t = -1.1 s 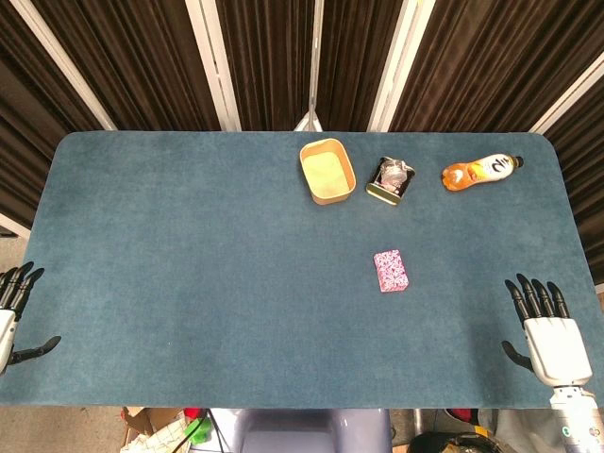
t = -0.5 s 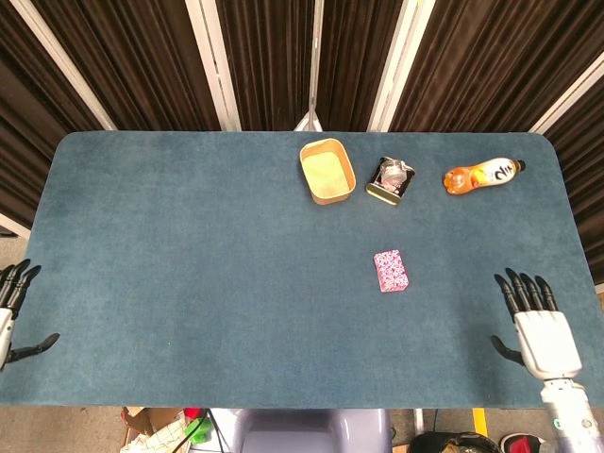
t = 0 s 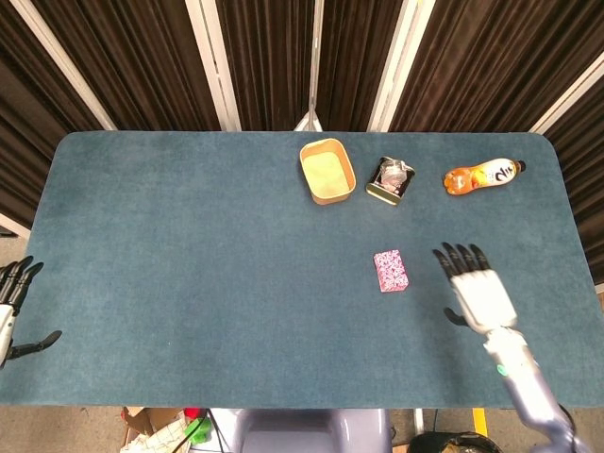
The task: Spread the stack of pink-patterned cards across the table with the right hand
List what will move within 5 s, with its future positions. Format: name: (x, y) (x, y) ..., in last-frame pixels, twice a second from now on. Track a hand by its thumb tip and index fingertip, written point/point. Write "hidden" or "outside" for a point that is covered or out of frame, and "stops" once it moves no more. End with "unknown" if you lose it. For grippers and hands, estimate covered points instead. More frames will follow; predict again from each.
pink-patterned card stack: (391, 270) (391, 270) (391, 270) (390, 270) (389, 271) (396, 268) (418, 266) (422, 268) (422, 267) (422, 266) (401, 264)
right robot hand: (445, 310)/(434, 250) (402, 293)/(386, 240) (394, 292)/(379, 241) (392, 293)/(378, 245) (394, 292)/(382, 250) (399, 289)/(389, 246) (420, 286)/(413, 244) (423, 289)/(416, 246) (425, 288)/(419, 243) (426, 287)/(421, 244) (408, 286)/(399, 241)

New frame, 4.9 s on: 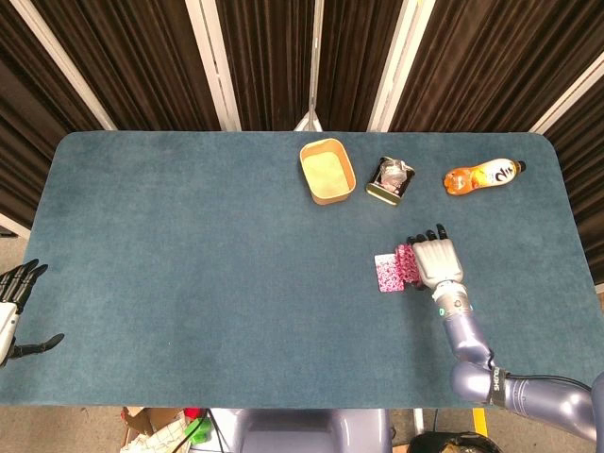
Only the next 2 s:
pink-patterned card stack: (410, 262) (368, 270) (346, 277) stops
right robot hand: (416, 284)/(409, 240) (376, 291)/(361, 248) (354, 300)/(337, 256) (371, 306)/(354, 256) (420, 314)/(405, 256)

